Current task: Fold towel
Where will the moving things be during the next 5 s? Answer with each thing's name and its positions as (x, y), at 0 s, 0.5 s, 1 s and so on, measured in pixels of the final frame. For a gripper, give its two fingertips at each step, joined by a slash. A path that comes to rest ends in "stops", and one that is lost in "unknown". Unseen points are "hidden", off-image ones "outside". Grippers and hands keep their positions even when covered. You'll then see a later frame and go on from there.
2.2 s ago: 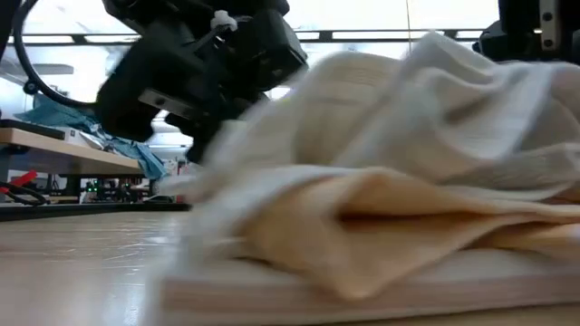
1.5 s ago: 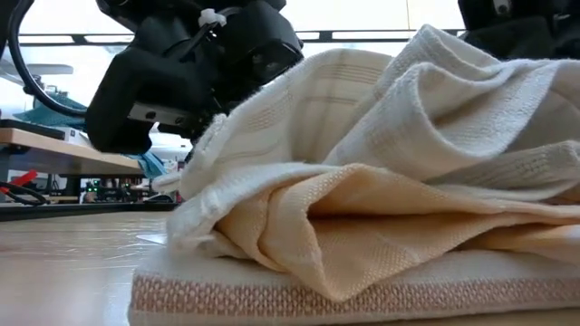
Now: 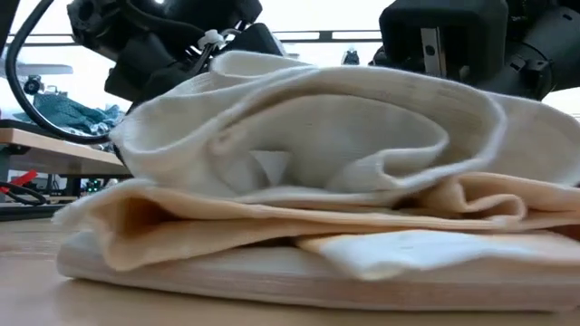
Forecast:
stack of folded towels: (335, 188) (308, 189) (286, 190) (283, 191) (297, 193) (297, 138) (339, 146) (395, 185) (403, 188) (421, 188) (426, 142)
robot's left gripper: (306, 227)/(306, 227) (290, 102)/(290, 102) (202, 178)/(201, 174) (207, 162)/(207, 126) (259, 237)/(271, 194) (276, 134)/(276, 130) (260, 87)/(260, 87) (179, 225)/(187, 211) (234, 190)/(244, 176) (277, 245)/(302, 196) (334, 217)/(344, 198)
robot's right gripper: (339, 218)/(345, 227) (294, 129)/(300, 144) (326, 195)/(333, 205) (328, 196)/(334, 206) (329, 197)/(335, 207) (313, 148)/(319, 161) (324, 78)/(328, 93) (405, 184)/(410, 192) (408, 193)/(413, 200) (404, 189)/(408, 196) (402, 184)/(406, 192)

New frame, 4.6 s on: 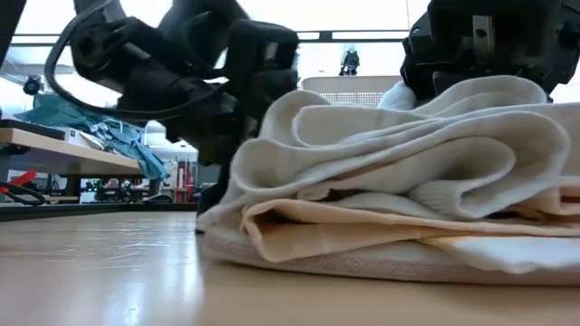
stack of folded towels: (426, 188) (426, 130) (396, 59) (352, 17) (345, 15) (353, 48) (361, 113) hidden hidden hidden hidden
white perforated basket: (415, 145) (415, 145) (415, 145) (415, 145) (415, 145) (415, 145) (415, 145) (413, 144) (403, 138) (399, 126) (396, 113)
robot's left gripper: (301, 242)/(328, 185) (343, 196)/(345, 191) (331, 84)/(332, 77) (321, 2)/outside outside (326, 16)/(327, 14) (346, 90)/(347, 89) (339, 121)/(340, 119) (332, 136)/(335, 136) (323, 130)/(333, 128) (342, 77)/(348, 71)
robot's right gripper: (405, 189)/(409, 196) (401, 179)/(404, 187) (384, 77)/(386, 91) (362, 6)/(365, 17) outside (369, 16)/(373, 19) (372, 88)/(377, 89) (383, 122)/(387, 122) (383, 149)/(386, 149) (392, 155)/(396, 155) (410, 169)/(413, 170)

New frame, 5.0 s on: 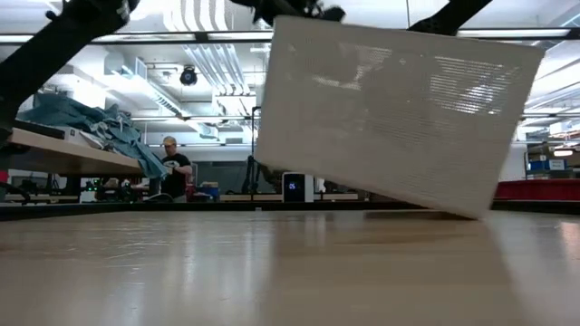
white perforated basket: (396, 113) (400, 122) (403, 131) (405, 137) (405, 137) (407, 137) (412, 137) (417, 137) stops
robot's left gripper: (342, 77)/(348, 71) (332, 56)/(337, 50) (332, 92)/(339, 86) (333, 93)/(342, 84) (256, 77)/(262, 76) (256, 131)/(260, 130) (278, 118)/(279, 117) outside outside (162, 18)/(162, 18) (144, 84)/(144, 84)
robot's right gripper: (410, 169)/(413, 170) (394, 158)/(405, 162) (399, 142)/(410, 146) (421, 115)/(427, 111) (450, 41)/(453, 45) (471, 38)/(471, 39) (494, 46)/(493, 46) outside outside outside outside

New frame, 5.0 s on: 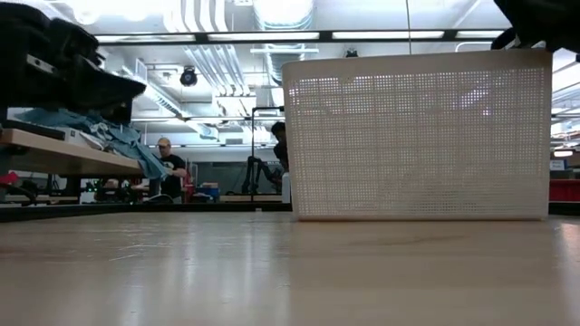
white perforated basket: (420, 137) (408, 139) (402, 141) stops
robot's left gripper: (144, 84)/(144, 84) (144, 91)/(144, 91) (146, 118)/(146, 118) (145, 141)/(145, 141) (143, 153)/(143, 153) (143, 156)/(143, 156) stops
robot's right gripper: outside (463, 27)/(463, 27) (477, 36)/(477, 36) stops

